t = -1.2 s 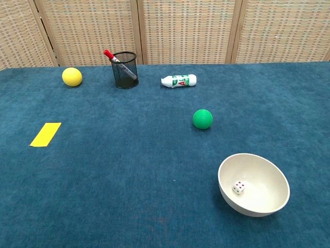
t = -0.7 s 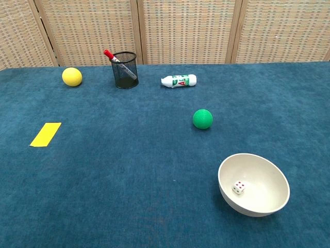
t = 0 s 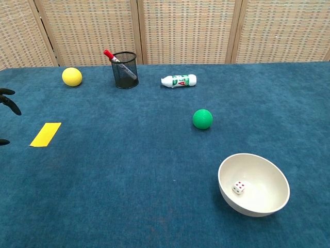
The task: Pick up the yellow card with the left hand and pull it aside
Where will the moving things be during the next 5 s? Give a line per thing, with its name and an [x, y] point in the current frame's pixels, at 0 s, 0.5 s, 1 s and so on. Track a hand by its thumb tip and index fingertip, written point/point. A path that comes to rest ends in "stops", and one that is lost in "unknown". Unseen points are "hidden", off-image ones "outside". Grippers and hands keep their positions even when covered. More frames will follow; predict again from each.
yellow card: [46, 134] [46, 134] [46, 134] [46, 134] [46, 134] [46, 133] [46, 133] [47, 133] [47, 134] [49, 124] [51, 88]
left robot hand: [9, 142]/[20, 114] [18, 143]/[23, 125] [25, 145]/[29, 130] [30, 148]/[33, 132] [34, 136]/[38, 121] [36, 111]/[39, 96] [20, 137]/[26, 123] [32, 143]/[38, 131] [34, 139]/[37, 135] [38, 126]/[37, 123] [43, 79]/[43, 72]

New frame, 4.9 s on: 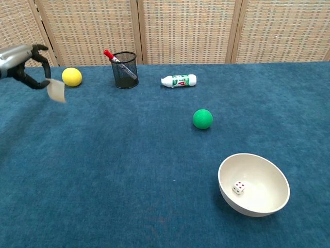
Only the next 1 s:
yellow card: [56, 90] [28, 78] hidden
left robot hand: [49, 82]/[48, 78] [17, 71]/[22, 49] outside

